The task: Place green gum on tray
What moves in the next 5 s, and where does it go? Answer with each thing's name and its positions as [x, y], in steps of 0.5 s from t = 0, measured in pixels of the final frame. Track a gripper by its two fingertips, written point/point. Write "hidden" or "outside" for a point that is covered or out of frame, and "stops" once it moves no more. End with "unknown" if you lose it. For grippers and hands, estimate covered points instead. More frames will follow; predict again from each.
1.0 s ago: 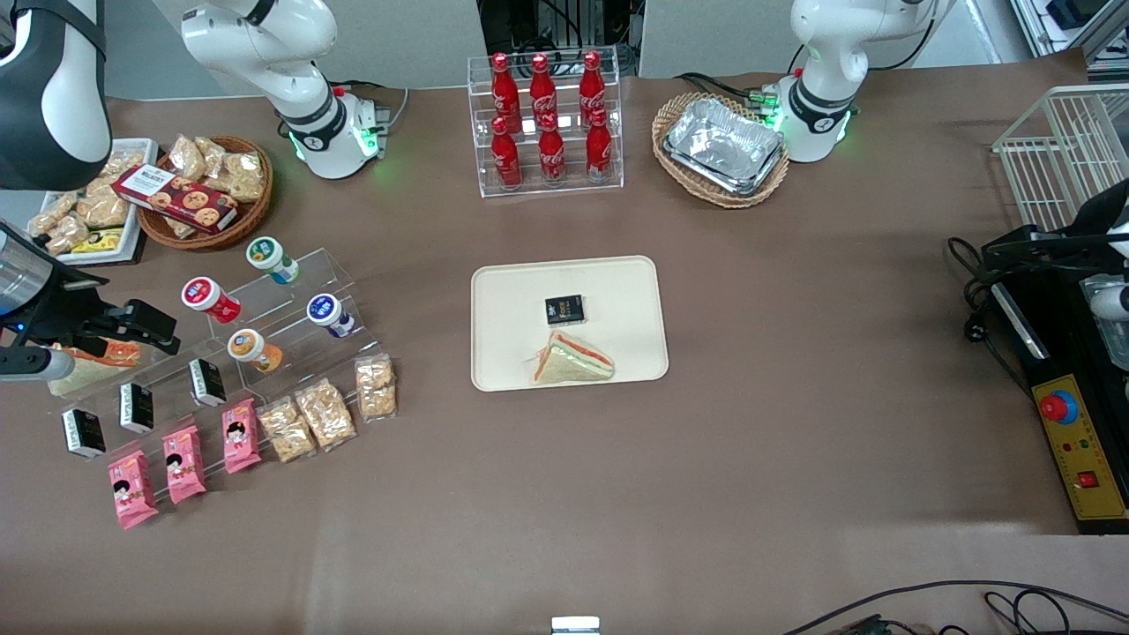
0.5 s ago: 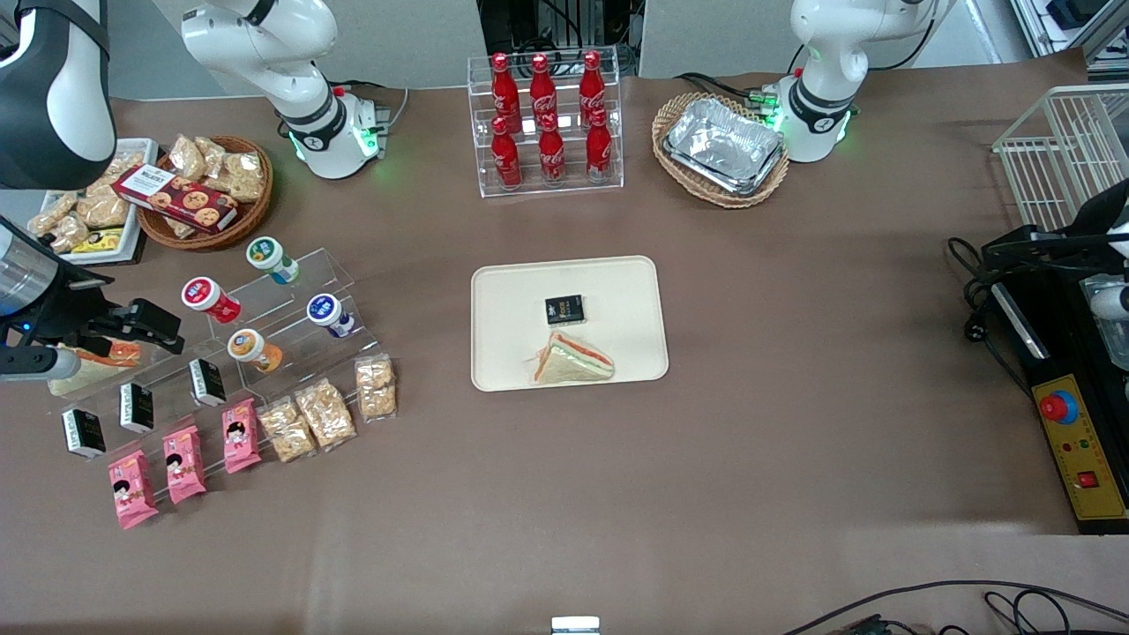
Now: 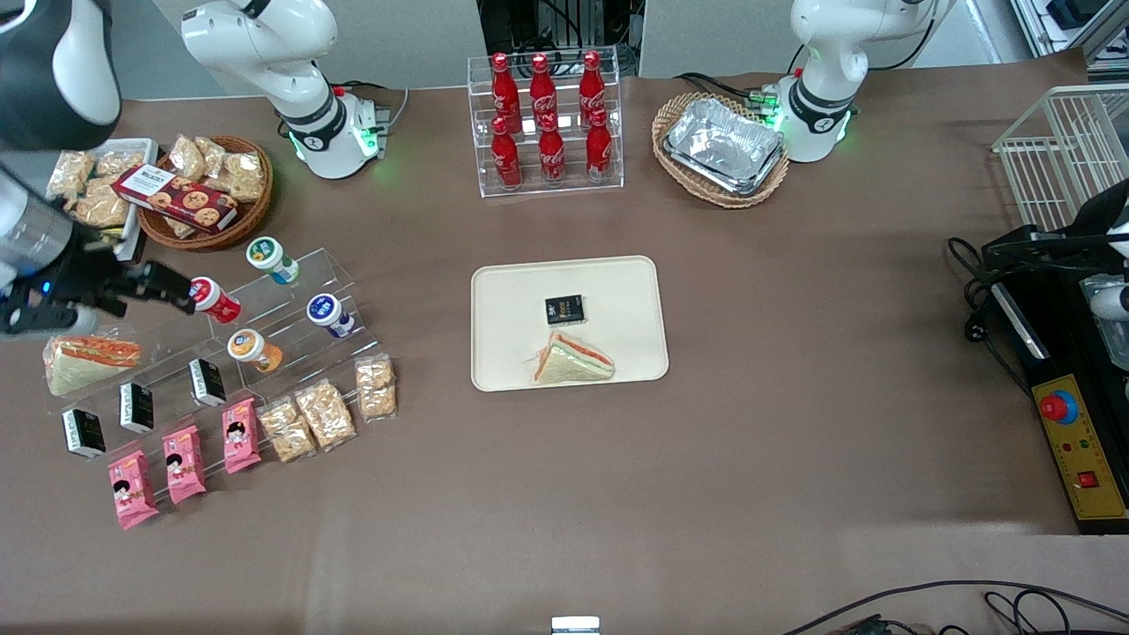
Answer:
green gum bottle: [272, 259] [272, 259] [272, 259] [272, 259] [272, 259] [272, 259] [272, 259] [272, 259] [272, 259] [248, 249] [270, 237]
gripper: [130, 311]/[192, 308] [158, 257]/[217, 250] [182, 254]/[237, 247] [208, 255]/[260, 247] [229, 261]/[278, 255] [240, 266]/[287, 260] [242, 265]/[289, 259] [248, 264]/[293, 258] [257, 264]/[288, 260] [249, 260]/[279, 256] [200, 223]/[236, 219]

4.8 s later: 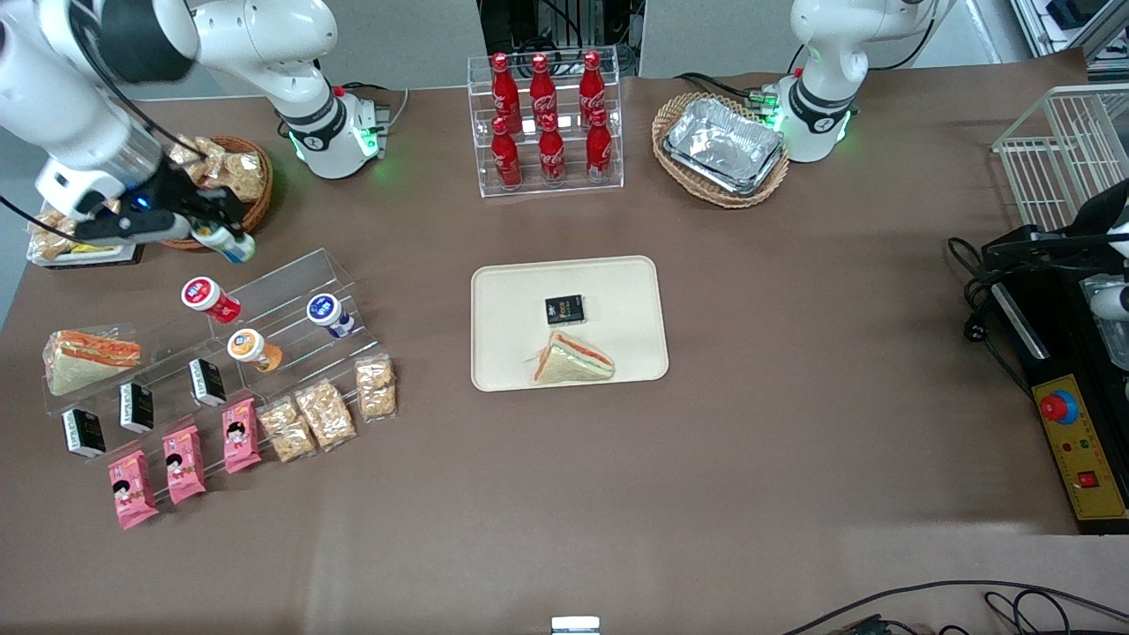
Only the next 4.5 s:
green gum bottle: [226, 240] [354, 232] [472, 239] [503, 271] [504, 280] stops
gripper: [209, 241]/[242, 236] [291, 206]/[328, 206] [459, 230]/[493, 234] [496, 276]/[526, 278] [495, 281]/[523, 282] [492, 285]/[519, 285] [487, 286]/[524, 289] [470, 291]/[515, 293] [422, 321]/[475, 322] [251, 328]/[313, 329]

